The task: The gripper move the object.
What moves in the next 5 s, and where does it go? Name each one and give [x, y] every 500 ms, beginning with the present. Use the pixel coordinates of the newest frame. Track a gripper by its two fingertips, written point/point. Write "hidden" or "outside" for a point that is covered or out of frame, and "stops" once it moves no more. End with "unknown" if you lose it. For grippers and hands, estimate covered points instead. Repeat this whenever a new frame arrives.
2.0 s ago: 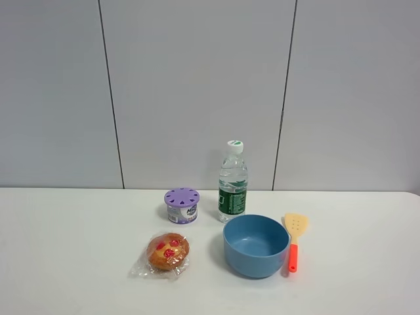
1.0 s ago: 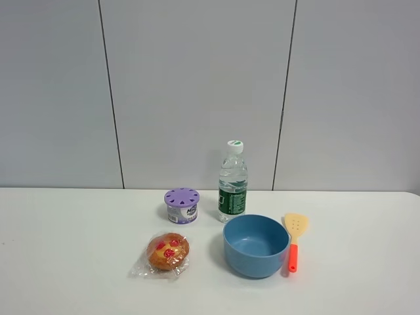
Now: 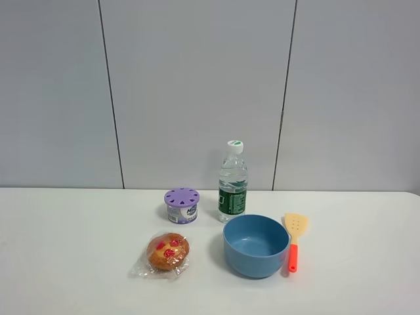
black robot gripper: outside outside outside [50, 112]/[121, 100] [83, 229]/[144, 196] [140, 244]/[190, 211] [141, 258]/[189, 225] [152, 268]/[196, 237] [149, 264]/[190, 237] [151, 262]/[186, 239] [152, 263]/[185, 241]

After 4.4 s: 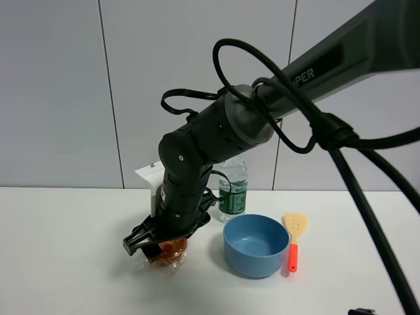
plastic-wrapped pastry with red toppings: [167, 248] [166, 249] [166, 249] [166, 247] [180, 189] [252, 102] [278, 136] [304, 171] [303, 185] [296, 188] [287, 194]
black robot gripper: [151, 262]/[186, 239] [152, 263]/[185, 240] [153, 263]/[184, 242] [154, 261]/[184, 241] [167, 203]/[198, 183] [237, 114]/[272, 93] [264, 145]/[296, 131] [291, 177]/[320, 169] [290, 187]/[318, 185] [283, 188]/[310, 188] [275, 192]/[303, 195]

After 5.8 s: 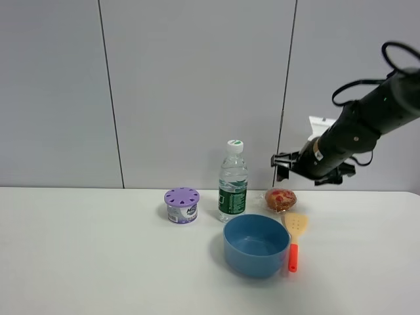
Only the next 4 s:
black robot gripper: [279, 181]/[317, 184] [329, 79]/[382, 68] outside outside outside outside outside outside outside

